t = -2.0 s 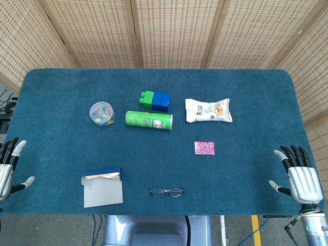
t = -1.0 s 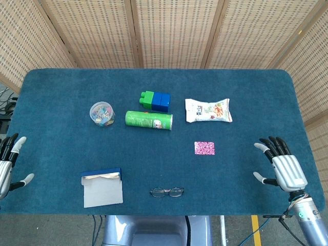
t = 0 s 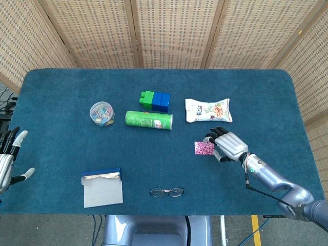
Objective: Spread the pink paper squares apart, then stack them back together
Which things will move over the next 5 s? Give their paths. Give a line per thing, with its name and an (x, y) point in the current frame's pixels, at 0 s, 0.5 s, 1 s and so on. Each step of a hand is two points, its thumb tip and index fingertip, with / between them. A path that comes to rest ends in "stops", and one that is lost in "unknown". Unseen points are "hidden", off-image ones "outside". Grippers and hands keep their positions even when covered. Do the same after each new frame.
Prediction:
pink patterned paper square: (204, 148) (204, 148) (204, 148) (204, 148) (204, 149) (202, 155) (200, 167) (202, 172) stops
pink patterned paper square: (204, 148) (204, 148) (204, 148) (204, 148) (204, 148) (202, 154) (201, 158) (201, 158) (201, 158) (201, 158) (204, 156)
right hand: (214, 152)/(204, 142) (218, 154)/(210, 146) (217, 156)/(210, 148) (218, 156)/(210, 148) (219, 159)/(212, 150) (217, 164)/(210, 156) (215, 174)/(207, 167) (216, 176)/(208, 170) (214, 169)/(205, 162) (212, 167)/(204, 161) (216, 166)/(209, 159)

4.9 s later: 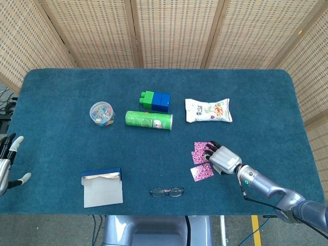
pink patterned paper square: (202, 156) (212, 156) (222, 159) stops
right hand: (214, 166)/(206, 159) (225, 165)/(219, 157) (237, 166)/(230, 158) (237, 164)/(228, 156) (231, 168)/(221, 153) (221, 162)/(214, 143) (213, 157)/(208, 139) (210, 154)/(206, 136) (210, 154)/(206, 138) stops

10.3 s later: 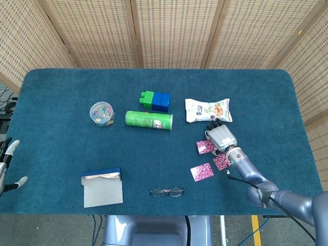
pink patterned paper square: (207, 147) (213, 152) (221, 155) (226, 159) stops
right hand: (213, 152)/(208, 139) (219, 157)/(215, 144) (227, 161)/(223, 148) (232, 165)/(228, 152) (233, 166)/(229, 153) (234, 167)/(229, 153) (228, 170)/(222, 154) (218, 175)/(211, 158) (212, 178)/(204, 162) stops

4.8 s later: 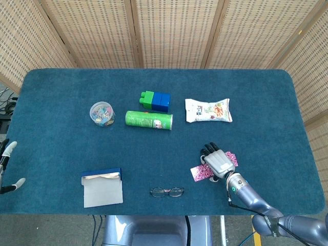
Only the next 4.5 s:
pink patterned paper square: (202, 172) (202, 172) (202, 172) (204, 171) (208, 167) (216, 161) (222, 160) (225, 160) stops
right hand: (210, 178)/(203, 163) (210, 178)/(204, 164) (209, 178)/(204, 164) (210, 176)/(205, 163) (215, 172)/(210, 158) (223, 167)/(219, 153) (229, 166)/(225, 152) (233, 165)/(226, 145) (238, 153)/(235, 134) (259, 149)/(262, 132)

